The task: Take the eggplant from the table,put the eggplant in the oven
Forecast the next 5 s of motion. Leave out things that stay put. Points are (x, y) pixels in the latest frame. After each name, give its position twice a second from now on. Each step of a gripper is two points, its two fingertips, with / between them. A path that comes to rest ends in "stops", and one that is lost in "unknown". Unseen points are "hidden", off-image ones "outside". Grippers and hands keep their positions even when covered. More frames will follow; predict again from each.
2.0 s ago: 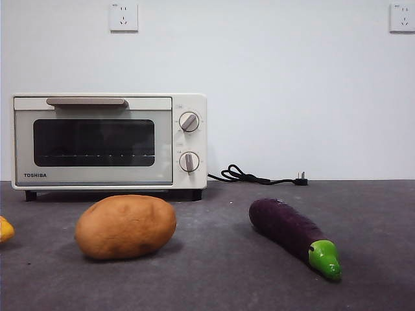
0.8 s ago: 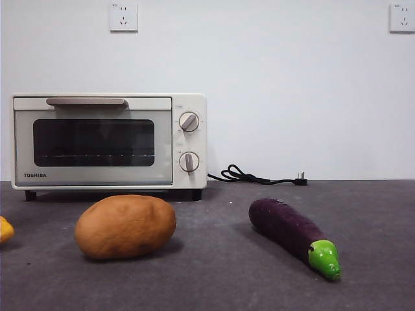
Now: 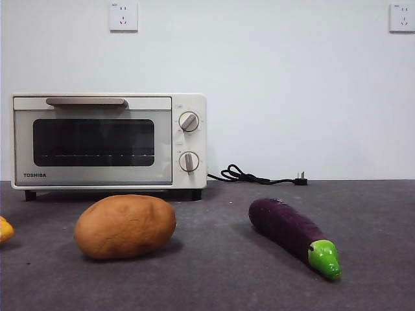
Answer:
oven door with glass window: (93, 141) (93, 141) (93, 141) (93, 141) (93, 141) (93, 141) (93, 141) (93, 141) (92, 141) (89, 141) (85, 144)
left gripper: outside outside (51, 13)/(53, 10) (66, 65)/(69, 62) (68, 88)/(71, 84) (71, 96)/(74, 93) (73, 97)/(75, 95) (76, 98)/(78, 95) (83, 99)/(85, 96) (88, 101)/(91, 97) (104, 101)/(107, 97)

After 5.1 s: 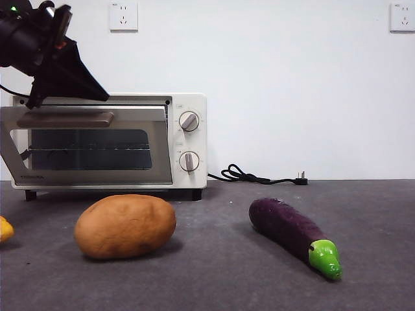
purple eggplant with green stem: (294, 235) (294, 235) (294, 235) (294, 235) (294, 235) (294, 235) (294, 235) (290, 235) (273, 220) (174, 75) (91, 102)
oven door with glass window: (84, 144) (78, 160) (74, 190) stops
left gripper: (106, 101)/(109, 97) (105, 58)/(109, 54) (89, 26)/(93, 21) outside outside outside outside outside outside outside outside
right gripper: outside outside outside (344, 4)/(385, 13) (293, 78)/(356, 119) (260, 177)/(330, 192) (261, 198)/(334, 207) (276, 239)/(339, 240) (283, 250)/(312, 239) (169, 83)/(193, 97) (73, 97)/(89, 121)

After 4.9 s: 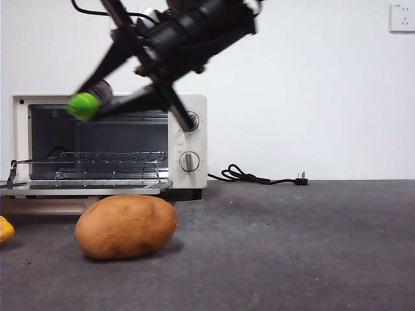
purple eggplant with green stem: (90, 100) (94, 114) (133, 130) (135, 143) (136, 148) stops
right gripper: (73, 96)/(90, 120) (69, 108)/(79, 128) (110, 125)/(119, 142) (109, 121)/(122, 145) (107, 119)/(121, 146) (104, 98)/(123, 123) (112, 43)/(138, 66) outside outside outside outside

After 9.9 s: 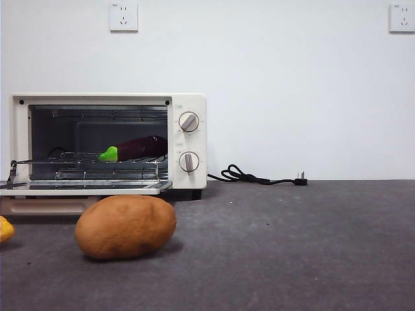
purple eggplant with green stem: (136, 148) (138, 147) (143, 142) (146, 144) stops
oven door with glass window: (74, 190) (76, 183) (85, 155) (93, 143) stops
left gripper: outside outside outside (16, 125)/(18, 121) (14, 68)/(17, 64) outside outside outside outside outside outside

